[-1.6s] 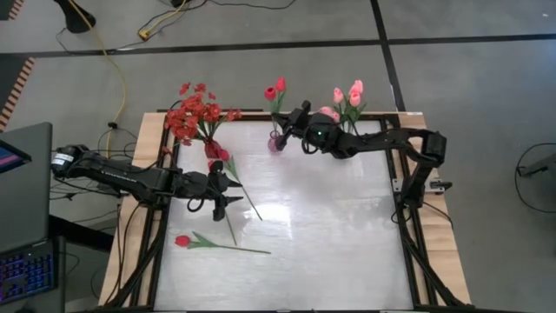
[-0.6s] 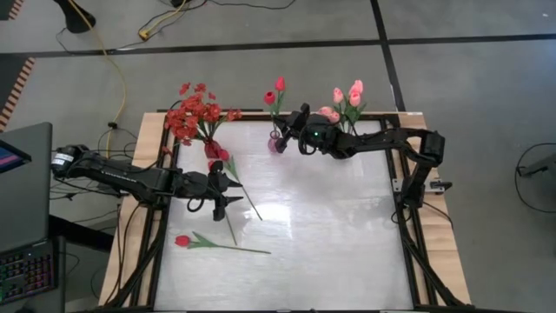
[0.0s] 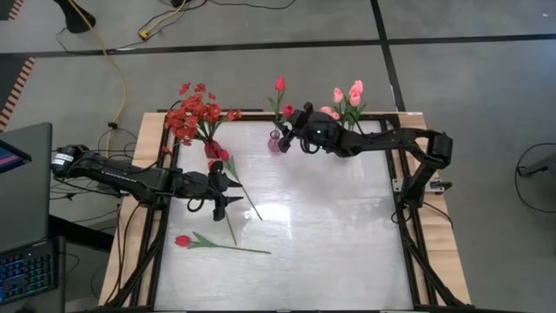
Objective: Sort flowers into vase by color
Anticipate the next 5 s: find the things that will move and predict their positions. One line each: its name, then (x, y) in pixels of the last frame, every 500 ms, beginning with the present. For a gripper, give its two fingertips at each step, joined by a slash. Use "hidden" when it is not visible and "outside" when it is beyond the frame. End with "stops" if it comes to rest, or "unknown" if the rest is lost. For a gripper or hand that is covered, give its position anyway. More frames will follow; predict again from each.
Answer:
red tulip: (282, 123) (281, 124) (279, 132) stops
red tulip: (238, 180) (238, 180) (238, 180) (238, 180) (238, 180) (238, 180) (238, 180) (238, 180) (238, 180) (246, 179) (257, 179)
robot's left gripper: (243, 187)/(244, 197) (243, 188)/(243, 198) (241, 189)/(242, 199) (241, 189)/(242, 199) (233, 194)/(234, 203) (221, 198)/(222, 207) (220, 199)/(221, 209) (224, 199)/(225, 209) stops
robot's right gripper: (274, 120)/(278, 114) (276, 130)/(284, 119) (288, 148)/(293, 136) (292, 162)/(296, 149) (300, 176)/(303, 163) (264, 204)/(266, 189) (245, 192)/(252, 182) (245, 186)/(254, 178) (239, 192)/(248, 183) (241, 196)/(247, 190) (249, 194)/(249, 194)

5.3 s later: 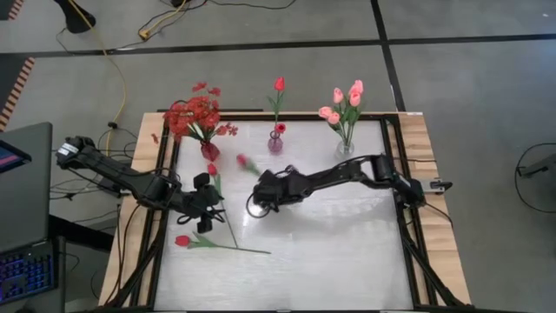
red tulip: (263, 178) (271, 176) (253, 172) (248, 177) (246, 178) (246, 178) (246, 177) (246, 178) (247, 179) (252, 163) (258, 142)
robot's left gripper: (224, 200)/(225, 210) (232, 212)/(229, 222) (238, 198)/(237, 208) (258, 197)/(258, 207) (255, 184)/(255, 194) (255, 179)/(255, 188) (255, 179)/(255, 182) (256, 183)/(256, 183) (256, 183)/(256, 183) (254, 172)/(254, 172) (254, 129)/(254, 129)
robot's right gripper: (271, 185)/(271, 185) (283, 178)/(283, 178) (267, 182)/(267, 181) (260, 188)/(260, 188) (260, 190)/(260, 189) (260, 188)/(260, 188) (260, 187)/(260, 187) (260, 186)/(260, 186) (259, 189)/(260, 183) (273, 190)/(276, 178) (283, 195)/(288, 182)

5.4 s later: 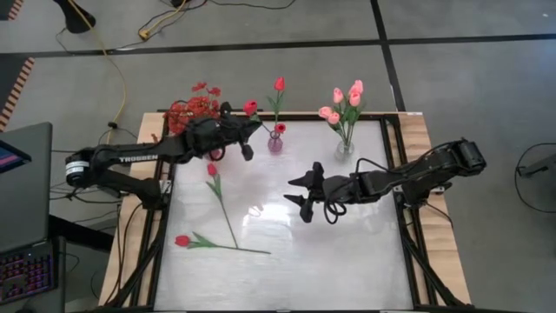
red tulip: (278, 133) (285, 127) (295, 116) (296, 115) (296, 115) (296, 115) (296, 115) (295, 116) (293, 117) (292, 118) (289, 120)
red tulip: (263, 125) (266, 126) (269, 122) (271, 111) (278, 101) (278, 101) (277, 101) (276, 98) (275, 99) (273, 99) (271, 102)
red tulip: (278, 106) (280, 102) (282, 95) (282, 95) (282, 95) (282, 95) (282, 95) (281, 96) (280, 96) (278, 98) (275, 100)
small purple glass vase: (275, 143) (279, 138) (284, 131) (285, 130) (285, 130) (285, 130) (285, 130) (283, 131) (282, 132) (281, 134) (278, 135)
robot's left gripper: (262, 123)/(262, 123) (267, 123)/(267, 123) (267, 121)/(267, 121) (275, 110)/(275, 110) (278, 103)/(278, 103) (278, 104)/(278, 104) (275, 106)/(275, 106) (274, 103)/(274, 103) (274, 105)/(274, 105) stops
robot's right gripper: (284, 196)/(289, 183) (284, 193)/(289, 180) (284, 189)/(289, 176) (288, 188)/(293, 176) (298, 180)/(303, 167) (300, 172)/(307, 159) stops

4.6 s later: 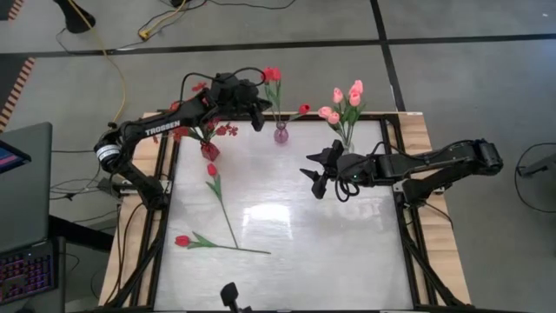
robot's left gripper: (272, 104)/(272, 104) (270, 108)/(270, 108) (272, 113)/(272, 113) (269, 110)/(272, 116) (259, 117)/(263, 124) (253, 144)/(254, 154) (225, 192)/(229, 199) (211, 209)/(216, 215) (214, 185)/(217, 192) (204, 176)/(207, 183) (204, 183)/(205, 191)
robot's right gripper: (300, 169)/(307, 157) (300, 168)/(307, 156) (300, 169)/(306, 156) (300, 169)/(307, 157) (300, 169)/(307, 157) (299, 174)/(305, 162) (289, 200)/(293, 187) (271, 219)/(275, 209) (236, 212)/(244, 202) (219, 217)/(227, 207) (225, 216)/(234, 208)

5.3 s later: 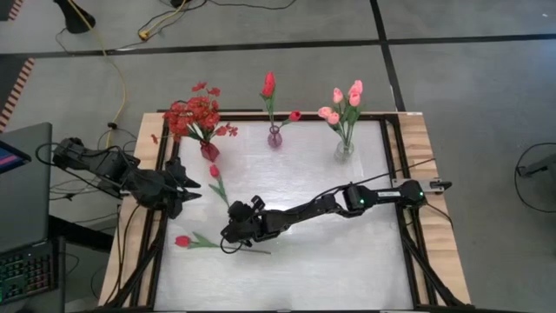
red tulip: (227, 203) (234, 206) (246, 200) (246, 201) (246, 203) (247, 205) (249, 203) (258, 185) (264, 171) (262, 175) (260, 178)
robot's left gripper: (201, 187)/(202, 195) (200, 190)/(200, 198) (206, 186)/(205, 195) (215, 186)/(215, 195) (217, 183)/(216, 192) (217, 184)/(216, 193) (217, 185)/(216, 194) (210, 181)/(209, 190) (230, 180)/(228, 188) (257, 180)/(255, 188) (260, 172)/(258, 181)
robot's right gripper: (236, 219)/(240, 215) (240, 213)/(240, 212) (250, 183)/(250, 183) (246, 203)/(247, 201) (245, 211)/(250, 201) (248, 213)/(251, 207) (252, 214)/(252, 214) (274, 191)/(275, 191) (269, 174)/(269, 174) (266, 178)/(266, 177) (266, 183)/(266, 182)

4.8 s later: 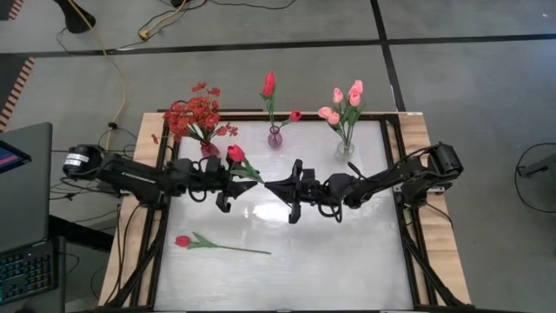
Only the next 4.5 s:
red tulip: (260, 178) (259, 177) (259, 177) (259, 176) (258, 175) (260, 169) (264, 129) (270, 109) stops
robot's left gripper: (259, 173)/(258, 182) (260, 171)/(258, 180) (263, 173)/(260, 182) (265, 174)/(263, 183) (264, 178)/(264, 178) (265, 170)/(265, 170) (265, 124)/(265, 124) (271, 108)/(271, 108) stops
robot's right gripper: (266, 183)/(266, 183) (266, 182)/(266, 182) (265, 182)/(266, 182) (266, 182)/(266, 182) (265, 183)/(266, 181) (265, 187)/(267, 176) (284, 188)/(287, 174) (284, 198)/(287, 184) stops

